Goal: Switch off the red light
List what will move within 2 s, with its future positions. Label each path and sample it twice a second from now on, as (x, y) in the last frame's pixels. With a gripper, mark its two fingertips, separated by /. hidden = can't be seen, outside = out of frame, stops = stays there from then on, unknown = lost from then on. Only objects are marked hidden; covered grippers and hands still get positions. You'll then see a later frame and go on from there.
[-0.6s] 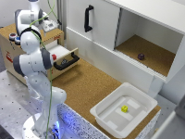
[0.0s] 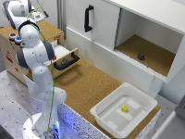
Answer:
gripper: (30, 25)/(21, 29) (21, 24)/(10, 26) (18, 23)/(7, 26) (13, 25)/(8, 27) (11, 27)/(11, 27)

